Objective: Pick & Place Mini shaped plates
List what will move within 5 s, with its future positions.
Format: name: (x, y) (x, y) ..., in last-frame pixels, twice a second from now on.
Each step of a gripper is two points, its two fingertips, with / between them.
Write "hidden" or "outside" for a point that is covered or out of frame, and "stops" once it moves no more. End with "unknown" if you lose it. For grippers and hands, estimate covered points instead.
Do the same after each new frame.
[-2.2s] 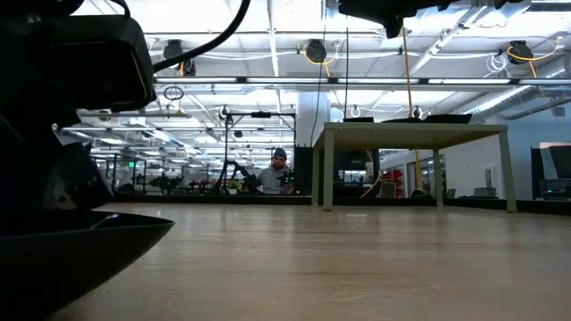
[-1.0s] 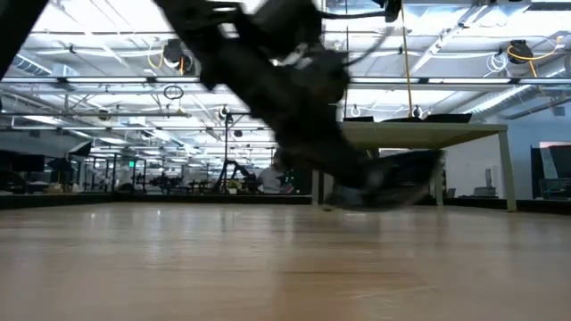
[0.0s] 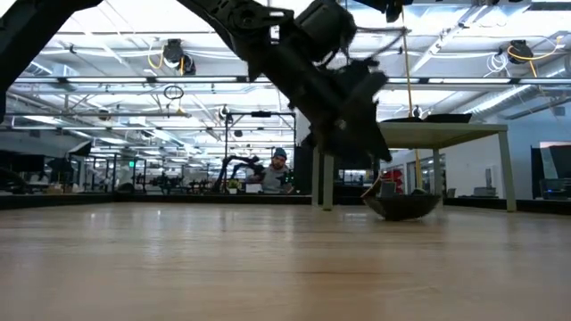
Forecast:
square black mini plate: hidden hidden hidden hidden (2, 194) (84, 197) (187, 200) (290, 204) (310, 204) stops
robot's left gripper: (374, 164)/(389, 157) (280, 110)/(285, 87) (57, 145)/(27, 131) outside outside (260, 141)/(260, 141) (299, 176)/(299, 176) (307, 172)/(310, 170) (235, 136)/(237, 114) outside outside
robot's right gripper: outside outside (340, 5)/(340, 12) (340, 5)/(341, 13) (340, 6)/(341, 13) (340, 6)/(341, 14) (340, 8)/(341, 16) (340, 8)/(341, 15) (340, 12)/(342, 19) (344, 34)/(346, 40) (347, 45)/(348, 51)

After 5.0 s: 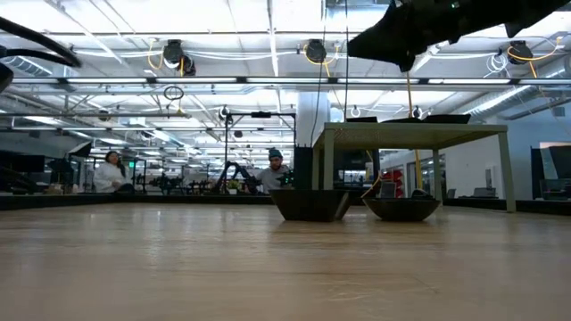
oval black mini plate: hidden hidden hidden (94, 156) (263, 108) (345, 124) (372, 142) (393, 129) (409, 144) (407, 166) (409, 184)
robot's left gripper: outside outside outside (77, 148)/(77, 147) (273, 85)/(273, 84) (359, 101)/(360, 99) (367, 132)/(367, 132) (381, 111)/(380, 112) (395, 152)/(393, 153) stops
robot's right gripper: (348, 48)/(349, 54) (344, 21)/(345, 28) (344, 21)/(345, 29) (344, 20)/(345, 28) (344, 20)/(345, 28) (344, 22)/(345, 29) (343, 39)/(345, 45) (343, 43)/(346, 49) (343, 45)/(346, 51) stops

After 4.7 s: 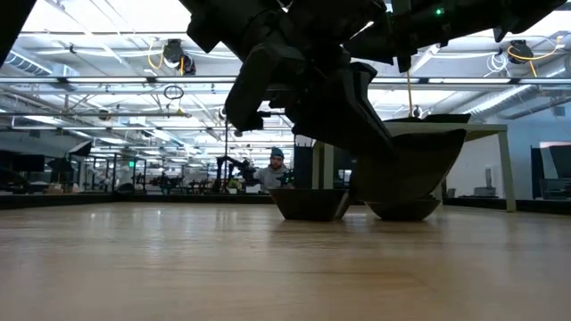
round black mini plate: (402, 209) (402, 209) (402, 209) (402, 209) (402, 209) (402, 209) (402, 209) (405, 201) (402, 167) (395, 117) (392, 80)
oval black mini plate: (407, 166) (410, 200) (411, 214) (411, 214) (411, 214) (411, 214) (411, 214) (424, 218) (433, 220) stops
robot's left gripper: (394, 153)/(393, 154) (391, 184)/(388, 187) (392, 128)/(389, 133) (304, 42)/(309, 36) outside outside outside outside outside outside outside
robot's right gripper: (344, 49)/(346, 54) (344, 50)/(346, 55) (344, 51)/(347, 57) (361, 96)/(364, 102) (416, 151)/(428, 163) (419, 182)/(433, 192) (413, 209)/(426, 216) (419, 215)/(421, 216) (403, 151)/(403, 151) (390, 91)/(390, 91) (401, 79)/(401, 79)

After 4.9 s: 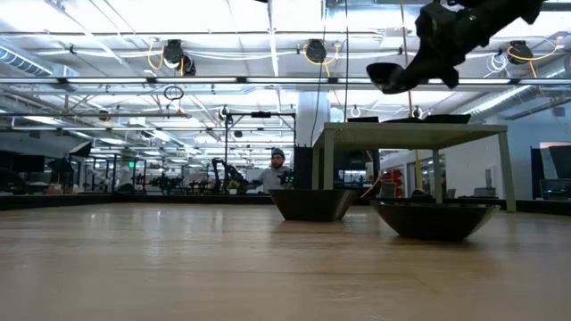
round black mini plate: (390, 78) (401, 91) (413, 104) (413, 103) (412, 111) (410, 116) stops
robot's left gripper: outside (263, 11)/(272, 10) (251, 28)/(260, 30) (254, 31)/(263, 32) (254, 31)/(263, 32) (254, 44)/(264, 40) (250, 64)/(260, 55) (259, 46)/(269, 33) (257, 46)/(266, 34) (237, 59)/(245, 46) (229, 53)/(234, 38)
robot's right gripper: (398, 82)/(398, 82) (407, 87)/(407, 87) (416, 103)/(416, 103) (416, 102)/(416, 102) (413, 101)/(414, 102) (398, 62)/(400, 65) (407, 103)/(410, 102) (398, 114)/(401, 114) (385, 66)/(386, 72) (403, 67)/(401, 79) (442, 107)/(440, 144)

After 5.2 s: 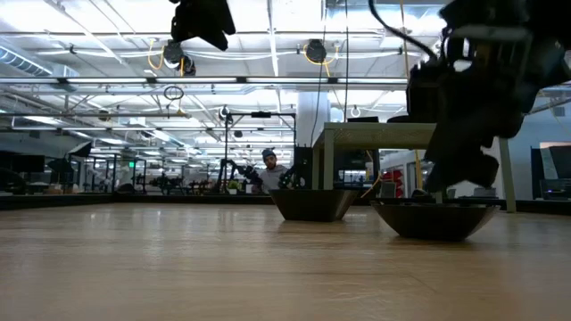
oval black mini plate: (434, 220) (434, 220) (418, 177) (401, 133) (384, 89) (395, 91) (406, 94) (410, 113) stops
robot's left gripper: (228, 50)/(233, 35) (228, 44)/(232, 28) (228, 44)/(232, 28) (229, 46)/(233, 31) (234, 53)/(241, 42) (268, 36)/(277, 25) (269, 36)/(278, 28) (267, 41)/(274, 35) (265, 44)/(273, 39) (266, 43)/(276, 34) (264, 43)/(271, 31)
robot's right gripper: (427, 155)/(428, 183) (430, 200)/(429, 223) (449, 209)/(448, 210) (403, 101)/(403, 102) (388, 81)/(388, 81) (404, 57)/(404, 57) (411, 83)/(411, 83) (408, 97)/(408, 97) (403, 78)/(406, 82) (383, 84)/(383, 93) (359, 106)/(361, 115)

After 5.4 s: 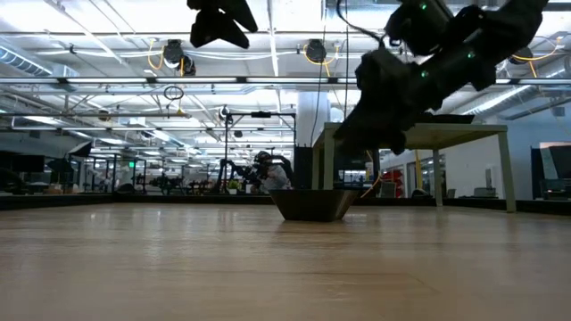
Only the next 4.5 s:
square black mini plate: (310, 204) (310, 204) (324, 195) (363, 139) (402, 82) (421, 71) (427, 90) (430, 104) (431, 113) (432, 117)
robot's left gripper: (250, 47)/(255, 31) (249, 40)/(254, 23) (249, 39)/(253, 21) (248, 39)/(253, 22) (255, 38)/(261, 23) (271, 23)/(277, 6) (271, 23)/(277, 6) (271, 23)/(276, 7) (270, 24)/(275, 8) outside
robot's right gripper: (333, 134)/(338, 147) (328, 188)/(332, 195) (334, 208)/(336, 212) (331, 106)/(331, 106) (402, 60)/(402, 60) (453, 79)/(453, 79) (448, 98)/(448, 98) (448, 104)/(449, 104) (442, 96)/(452, 97) (417, 30)/(422, 37)

